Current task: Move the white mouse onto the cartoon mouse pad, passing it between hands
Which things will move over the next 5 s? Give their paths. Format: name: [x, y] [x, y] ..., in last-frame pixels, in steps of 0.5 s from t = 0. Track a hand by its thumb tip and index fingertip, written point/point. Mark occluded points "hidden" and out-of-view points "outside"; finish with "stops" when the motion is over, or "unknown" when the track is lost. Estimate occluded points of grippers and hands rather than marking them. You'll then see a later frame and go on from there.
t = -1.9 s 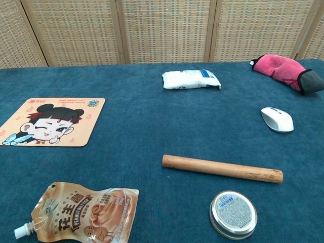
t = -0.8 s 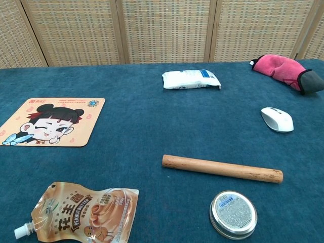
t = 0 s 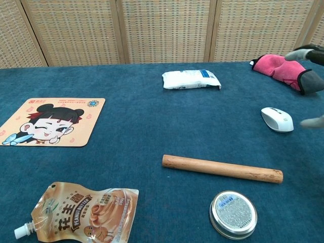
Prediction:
white computer mouse: [277, 119] [277, 119] [277, 119] [277, 119] [277, 119] [278, 119] [283, 117] [287, 115] stops
right robot hand: [301, 124]/[286, 58] [264, 116]/[257, 63] [272, 121]/[267, 74] [266, 122]/[264, 76] [265, 123]/[264, 79] [271, 124]/[270, 82] [280, 122]/[279, 81] [289, 121]/[287, 81] [292, 121]/[288, 88] [294, 123]/[289, 95] [296, 125]/[290, 100]

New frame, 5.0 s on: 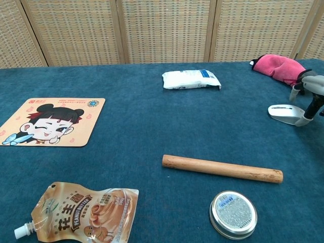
white computer mouse: [289, 115] [289, 115] [289, 116] [289, 112] [270, 102] [227, 102] [187, 113] [171, 122] [165, 123] stops
right robot hand: [296, 125]/[291, 101] [294, 127]/[290, 104] [292, 127]/[290, 105] [292, 123]/[290, 101] [274, 114]/[271, 91] [231, 114]/[227, 91] [192, 125]/[187, 102] [176, 133]/[171, 110] [171, 133]/[164, 105] [192, 123]/[179, 78] [260, 105]/[247, 51]

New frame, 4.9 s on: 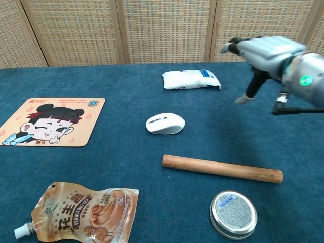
left robot hand: outside outside outside [6, 117]/[20, 56] [52, 111]/[71, 58] [114, 116]/[127, 74] [143, 122]/[152, 88] [152, 130]/[159, 99] [160, 133]/[166, 103] [160, 134]/[166, 106] [162, 136]/[168, 111]
right robot hand: [236, 102]/[221, 52] [323, 111]/[317, 50] outside outside outside outside outside outside outside outside outside

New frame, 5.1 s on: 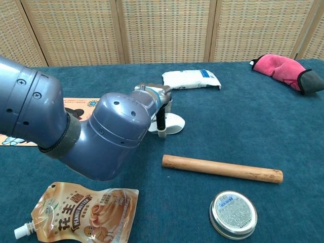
white computer mouse: [166, 124] [164, 124] [158, 109] [123, 95] [78, 99] [55, 108] [44, 113] [49, 114] stops
left robot hand: [163, 137]/[168, 112] [160, 135]/[165, 112] [154, 120]/[161, 98] [116, 105]/[129, 84] [69, 109]/[87, 91] [43, 114]/[66, 100] [30, 116]/[58, 105] [35, 110]/[72, 93] [40, 93]/[72, 50] [39, 105]/[53, 49] [24, 120]/[35, 69]

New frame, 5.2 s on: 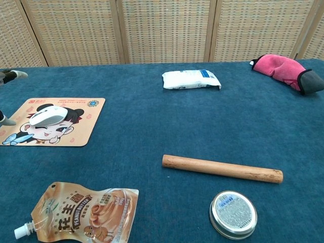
white computer mouse: [49, 116] [49, 116] [49, 116] [49, 115] [50, 113] [51, 111] [52, 109] [53, 109] [57, 107] [59, 106] [62, 105]
left robot hand: [15, 124]/[27, 76] [31, 123]/[42, 78] [40, 125]/[52, 81] [43, 125]/[54, 83] [42, 122]/[52, 82] [40, 116]/[50, 78] [39, 112]/[50, 74] [41, 110]/[51, 73] [44, 108]/[54, 72] [47, 106]/[58, 73] [50, 103]/[61, 73]

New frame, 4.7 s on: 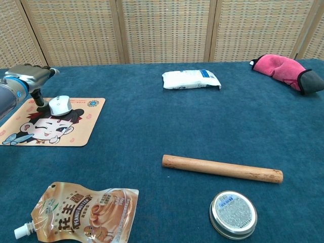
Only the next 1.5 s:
left robot hand: [48, 104]/[59, 73] [52, 102]/[63, 73] [59, 85]/[64, 50] [57, 88]/[54, 35]

